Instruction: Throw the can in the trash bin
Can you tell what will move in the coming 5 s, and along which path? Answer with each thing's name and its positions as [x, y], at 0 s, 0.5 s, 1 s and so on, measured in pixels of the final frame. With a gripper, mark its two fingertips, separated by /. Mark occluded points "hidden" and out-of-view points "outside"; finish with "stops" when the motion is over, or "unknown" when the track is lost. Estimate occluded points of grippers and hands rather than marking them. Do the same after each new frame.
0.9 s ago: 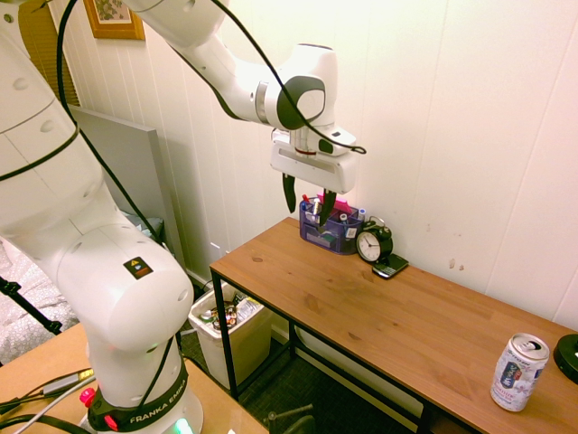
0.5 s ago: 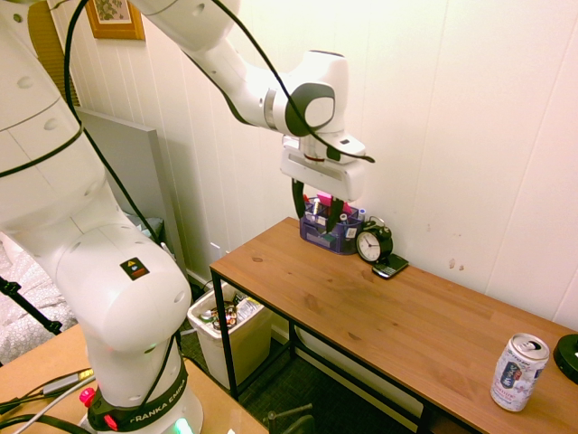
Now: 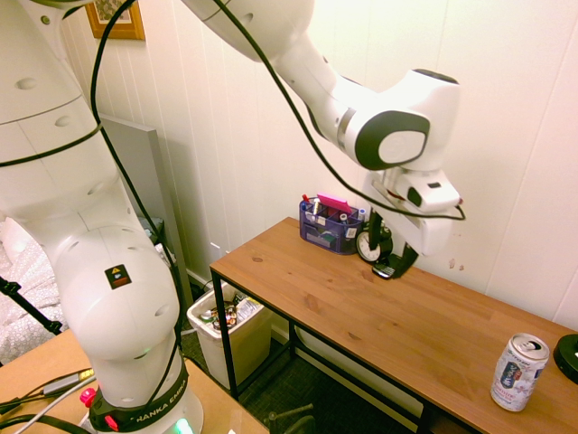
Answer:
white beverage can: [518, 373] [518, 373] [518, 373] [518, 373] [517, 371] [513, 367] [509, 363] [495, 347] [472, 270] [335, 191] [228, 153]
gripper: [397, 275]/[374, 249] [441, 354]/[424, 319] [498, 375]/[485, 341] [513, 384]/[501, 351] [520, 380]/[510, 349] [516, 390]/[506, 360] [519, 390]/[512, 368] [498, 369]/[492, 350] [492, 294]/[480, 276] [358, 198]/[345, 187] [213, 160]/[204, 152]

